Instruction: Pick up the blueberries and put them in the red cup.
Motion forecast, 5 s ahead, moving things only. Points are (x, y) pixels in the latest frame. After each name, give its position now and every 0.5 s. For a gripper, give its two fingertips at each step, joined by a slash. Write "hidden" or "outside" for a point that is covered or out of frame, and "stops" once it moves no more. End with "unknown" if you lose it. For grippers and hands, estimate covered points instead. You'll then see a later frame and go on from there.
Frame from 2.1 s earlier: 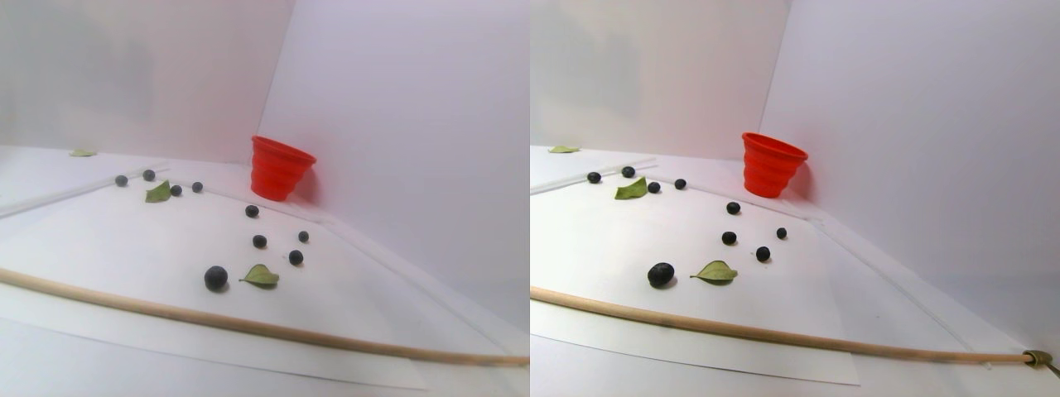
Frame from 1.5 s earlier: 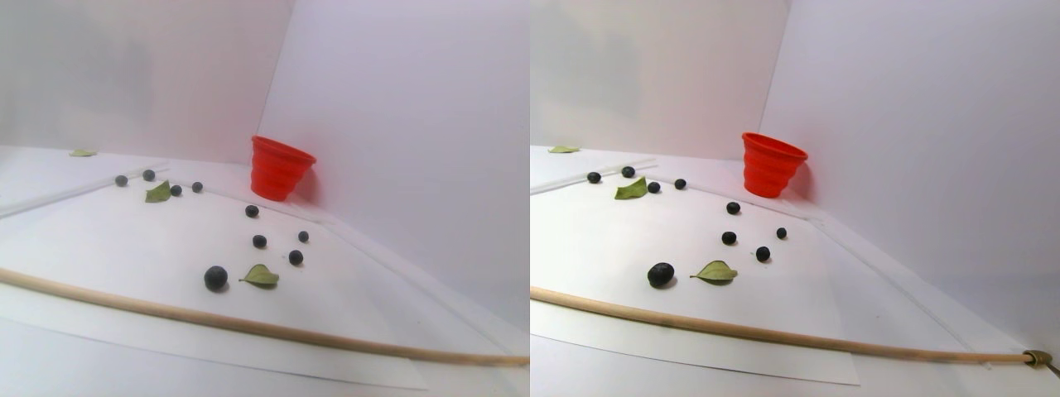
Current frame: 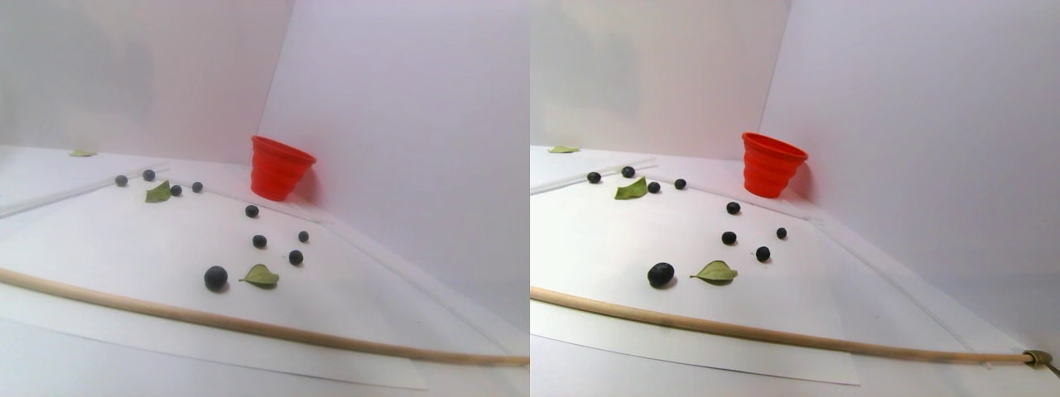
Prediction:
black gripper with pink tips: outside outside outside outside outside outside outside outside outside (237, 54)/(273, 54) (248, 74)/(282, 75)

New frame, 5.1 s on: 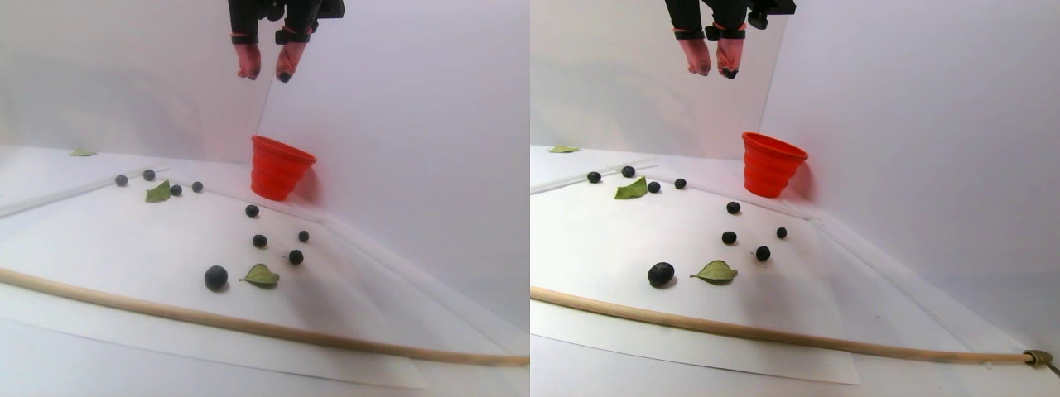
black gripper with pink tips: (250, 78)/(283, 79) (258, 106)/(290, 109) (263, 134)/(293, 139) (265, 156)/(296, 164) (266, 172)/(295, 182) (264, 186)/(293, 197) (258, 202)/(290, 213) (255, 220)/(285, 233) (253, 226)/(282, 240) (251, 233)/(278, 246) (251, 238)/(277, 250)

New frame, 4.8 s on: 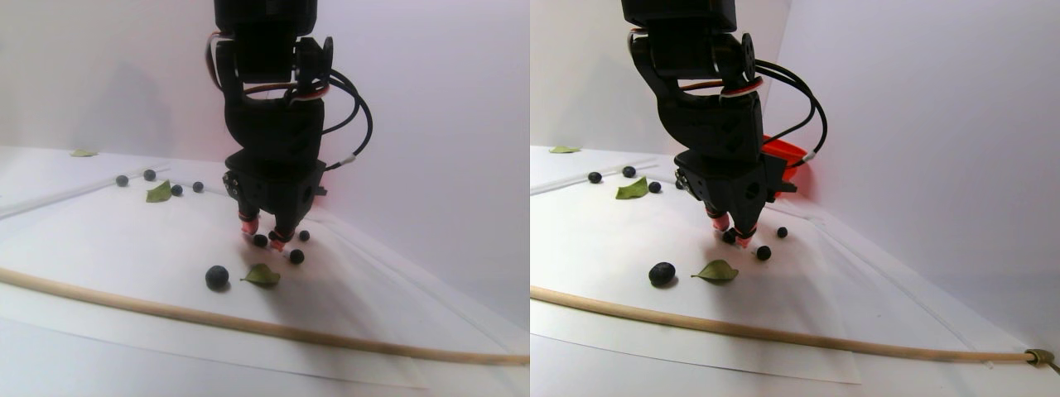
blueberry: (260, 241) (263, 241) (263, 243) (259, 241) (262, 223) (262, 203) (265, 192) (266, 168) (267, 143) (268, 119) (278, 126)
black gripper with pink tips: (250, 237)/(277, 250) (253, 240)/(277, 251) (255, 240)/(275, 250) (250, 238)/(272, 248) (252, 220)/(272, 228) (252, 202)/(273, 208) (253, 192)/(277, 197) (255, 168)/(277, 171) (257, 143)/(278, 146) (258, 119)/(278, 121) (268, 126)/(288, 127)

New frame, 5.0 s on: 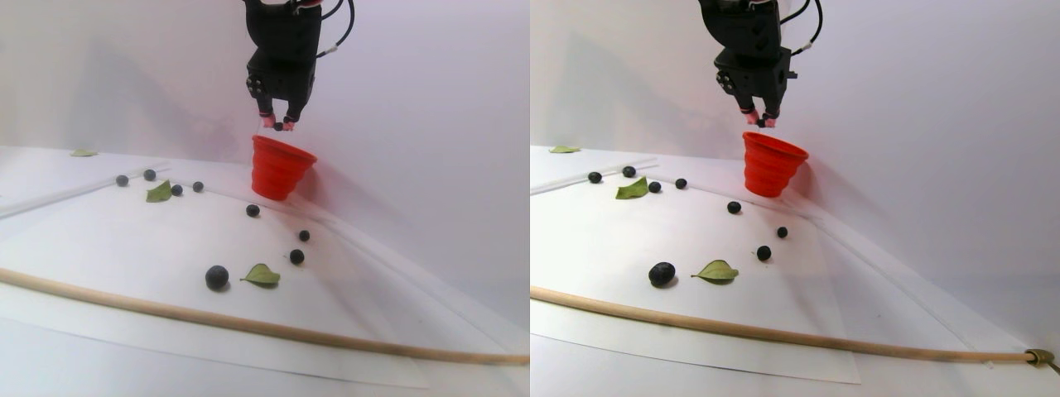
black gripper with pink tips: (268, 126)/(288, 127) (272, 131)/(291, 132) (273, 133)/(292, 135) (272, 135)/(294, 136) (271, 134)/(295, 136) (271, 131)/(294, 133) (270, 127)/(293, 131) (266, 139)/(289, 142) (262, 151)/(285, 154) (258, 177)/(285, 185) (253, 189)/(282, 198)

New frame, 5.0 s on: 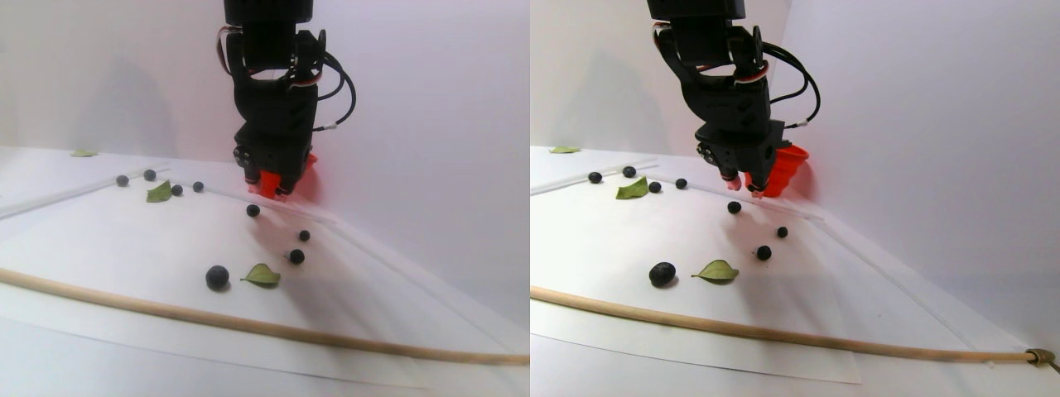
blueberry: (252, 212) (252, 212) (252, 212) (252, 212) (255, 212) (254, 210) (251, 201) (246, 179) (243, 156) (243, 137) (245, 126)
black gripper with pink tips: (253, 189)/(282, 198) (247, 198)/(273, 208) (241, 204)/(269, 213) (240, 210)/(267, 216) (242, 212)/(268, 215) (243, 210)/(267, 214) (239, 201)/(262, 204) (234, 179)/(257, 184) (230, 156)/(255, 159) (232, 139)/(257, 141) (234, 127)/(257, 129)

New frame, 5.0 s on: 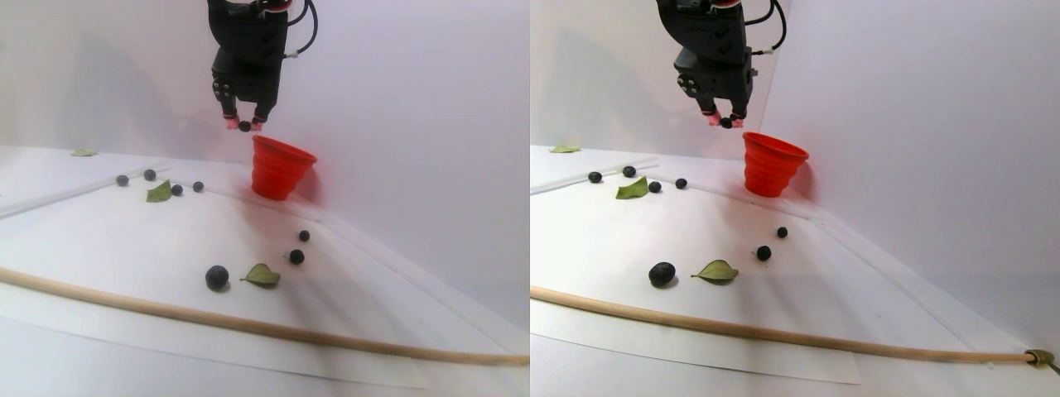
blueberry: (245, 126) (264, 121) (273, 117) hidden hidden hidden hidden hidden hidden hidden hidden
black gripper with pink tips: (234, 127)/(257, 129) (252, 123)/(274, 124) (263, 120)/(286, 120) (267, 125)/(291, 126) (271, 130)/(296, 131) (275, 132)/(300, 134) (276, 125)/(301, 125) (283, 124)/(310, 126) (290, 131)/(317, 133) (297, 138)/(325, 141) (307, 140)/(336, 143)

